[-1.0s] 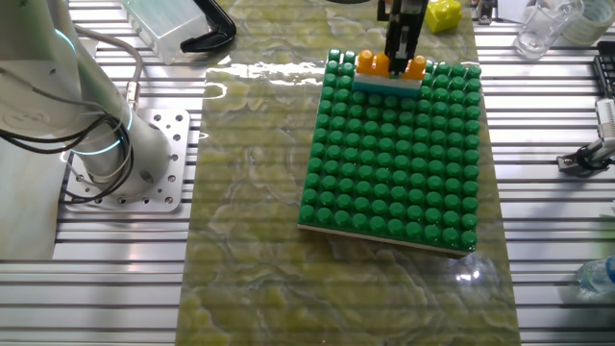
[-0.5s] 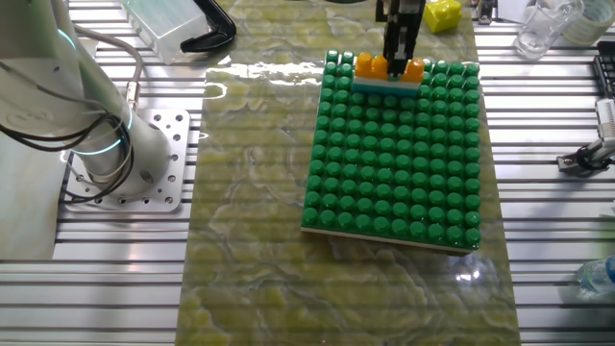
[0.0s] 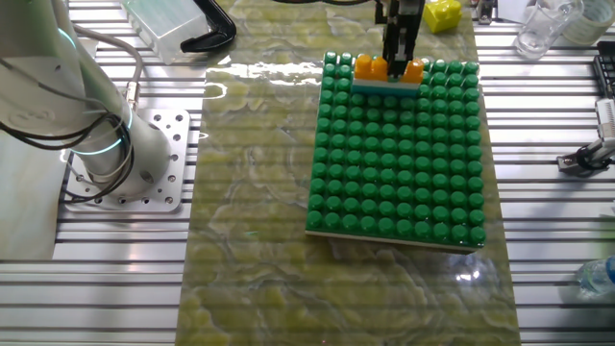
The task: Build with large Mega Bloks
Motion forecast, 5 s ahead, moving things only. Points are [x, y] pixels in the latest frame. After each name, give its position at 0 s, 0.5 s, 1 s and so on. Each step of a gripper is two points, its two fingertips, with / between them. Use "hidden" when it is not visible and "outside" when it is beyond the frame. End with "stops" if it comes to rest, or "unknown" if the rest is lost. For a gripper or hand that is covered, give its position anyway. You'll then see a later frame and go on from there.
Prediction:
gripper: [392, 67]/[392, 78] [393, 69]/[393, 80] [395, 72]/[395, 84] [395, 72]/[396, 84] [393, 73]/[394, 85] [392, 76]/[395, 96] [392, 69]/[396, 93] [391, 68]/[395, 93] [392, 68]/[395, 93] [391, 68]/[395, 93] [387, 49]/[391, 73]

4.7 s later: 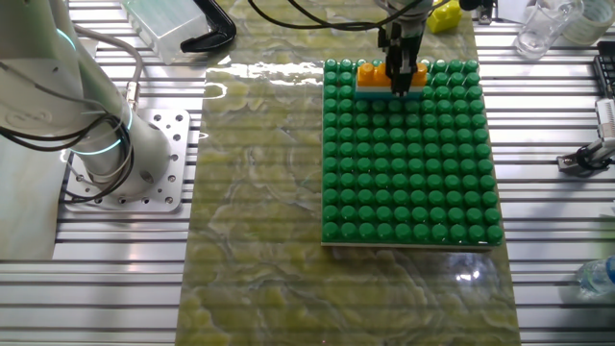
gripper: [392, 68]/[395, 93] [381, 34]/[384, 52] [377, 21]/[379, 37] [382, 50]/[384, 58] [390, 62]/[390, 62] [391, 67]/[391, 67] [398, 68]/[398, 68] [398, 68]/[398, 68] [385, 50]/[385, 50] [375, 38]/[375, 38] [371, 41]/[371, 41]

